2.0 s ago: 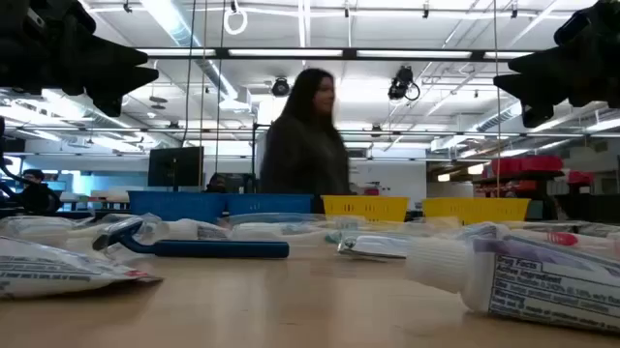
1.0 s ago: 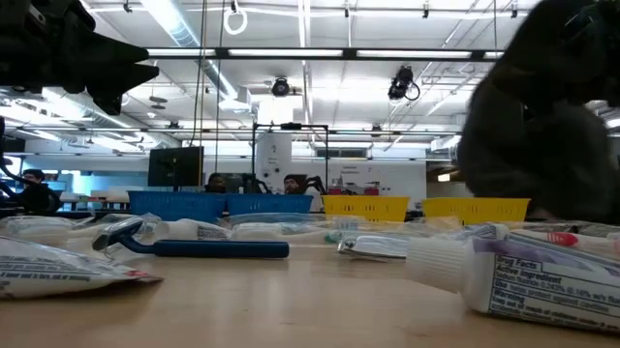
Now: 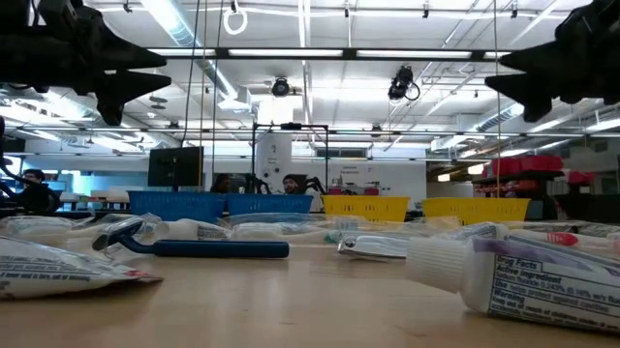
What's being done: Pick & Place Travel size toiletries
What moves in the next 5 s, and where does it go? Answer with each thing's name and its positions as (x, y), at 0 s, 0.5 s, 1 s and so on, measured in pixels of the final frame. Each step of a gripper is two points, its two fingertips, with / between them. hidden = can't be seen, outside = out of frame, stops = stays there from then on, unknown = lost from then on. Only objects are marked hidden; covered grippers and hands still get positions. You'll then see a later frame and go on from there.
plastic-wrapped toothbrush: (73, 232) (73, 232) (73, 232) (73, 232) (71, 232) (74, 224) (116, 172) (167, 131) (176, 148) (186, 164) (195, 178)
robot's left gripper: (172, 81)/(168, 63) (187, 76)/(186, 57) (193, 83)/(199, 63) (124, 184)/(146, 179) (105, 223)/(131, 225) (109, 234)/(113, 234) (152, 146)/(153, 147) (208, 132)/(209, 133) (213, 158)/(214, 159) (218, 152)/(219, 152) (199, 176)/(200, 177)
robot's right gripper: (497, 65)/(484, 83) (472, 61)/(461, 85) (431, 77)/(426, 96) (390, 121)/(391, 131) (384, 136)/(386, 143) (385, 140)/(387, 146) (385, 139)/(387, 145) (387, 146)/(389, 151) (393, 159)/(394, 164) stops

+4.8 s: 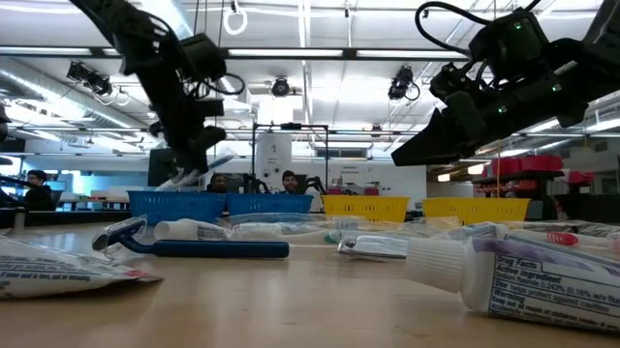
plastic-wrapped toothbrush: (192, 174) (199, 184) (206, 193) stops
robot's left gripper: (202, 172)/(203, 172) (197, 176)/(202, 178) (196, 178)/(203, 181) (212, 162)/(220, 164) (219, 156)/(225, 152) (166, 147)/(178, 127) (77, 174)/(89, 156) outside outside outside (15, 230)/(15, 230)

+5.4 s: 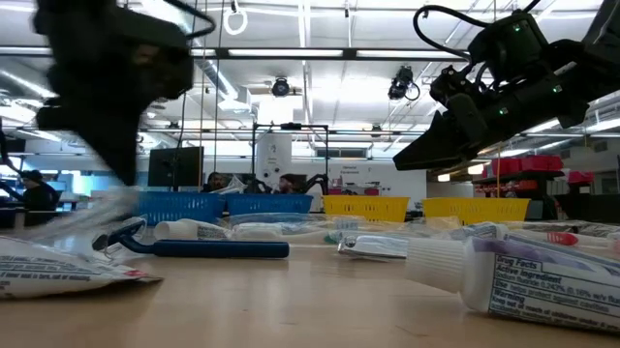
silver nail clipper: (95, 215) (184, 229) (183, 229) (175, 229) (207, 190) (260, 162) (268, 189) hidden hidden hidden hidden
robot's left gripper: (150, 181)/(150, 181) (190, 180)/(194, 179) (181, 240)/(196, 241) (176, 242)/(180, 243) (209, 177)/(211, 179) (264, 169)/(265, 170) (267, 197)/(267, 199) (261, 199)/(262, 203) (265, 163)/(268, 164) (241, 109)/(242, 104) (216, 154)/(216, 149)
robot's right gripper: (394, 162)/(396, 167) (394, 162)/(396, 167) (394, 162)/(396, 168) (394, 162)/(396, 168) (394, 163)/(397, 169) (398, 169)/(401, 177) (399, 171)/(403, 179) (399, 171)/(403, 180) (405, 183)/(411, 192) (407, 186)/(412, 194) (391, 144)/(390, 158)

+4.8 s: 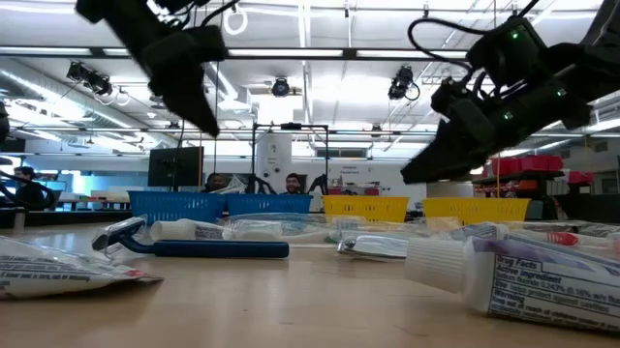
small toothpaste tube: (475, 237) (475, 237) (475, 237) (475, 237) (472, 237) (436, 222) (378, 197) (376, 225) stops
robot's left gripper: (215, 141)/(215, 137) (228, 145)/(228, 136) (231, 143)/(234, 137) (232, 141)/(235, 137) (237, 135)/(240, 129) stops
robot's right gripper: (398, 168)/(401, 177) (397, 149)/(394, 163) (434, 170)/(424, 181) (496, 208)/(467, 206) (500, 261)/(469, 247) (468, 244)/(454, 238) (389, 172)/(386, 162) (378, 185)/(374, 181) (387, 226)/(383, 217) (369, 230)/(369, 220) (363, 223)/(364, 214)

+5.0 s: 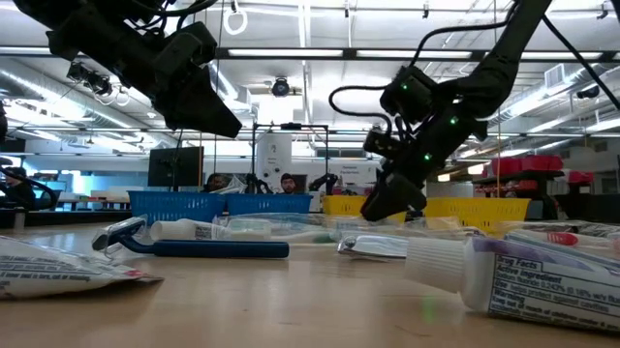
small toothpaste tube: (376, 225) (377, 225) (379, 225) (376, 212) (369, 190) (369, 182) hidden hidden hidden hidden hidden
robot's right gripper: (363, 223)/(364, 214) (367, 225)/(367, 218) (375, 229)/(377, 225) (380, 233)/(380, 231) (365, 199)/(365, 198) (367, 177)/(368, 175) (373, 209)/(375, 206) (368, 183)/(372, 176) (375, 151)/(376, 155) (424, 127)/(402, 142) (547, 165)/(477, 179)

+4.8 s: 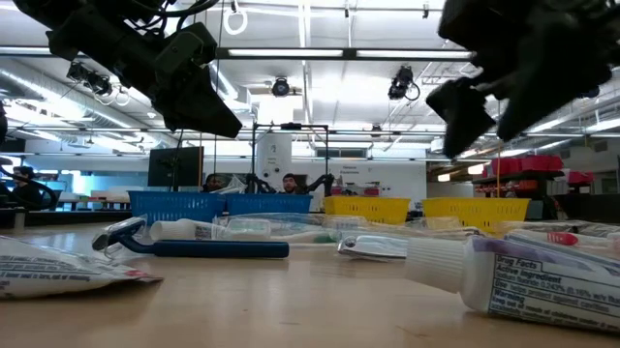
blue disposable razor: (562, 251) (562, 251) (536, 250) (510, 248) (484, 246) (446, 145) (455, 162) (467, 189) hidden hidden hidden
robot's left gripper: (237, 135)/(241, 128) (247, 120)/(251, 113) (248, 118)/(251, 111) (248, 118)/(251, 111) (248, 118)/(251, 111) (248, 118)/(251, 111) (250, 116)/(253, 108) (250, 115)/(253, 107) (250, 115)/(253, 107) (250, 115)/(254, 106) (254, 107)/(258, 97)
robot's right gripper: (507, 139)/(453, 157) (565, 223)/(484, 222) (575, 280)/(491, 265) (545, 277)/(513, 271) (508, 237)/(494, 236) (437, 121)/(434, 119) (465, 169)/(464, 168) (481, 204)/(481, 203) (476, 213)/(476, 210) (458, 192)/(458, 184) (412, 164)/(410, 161)

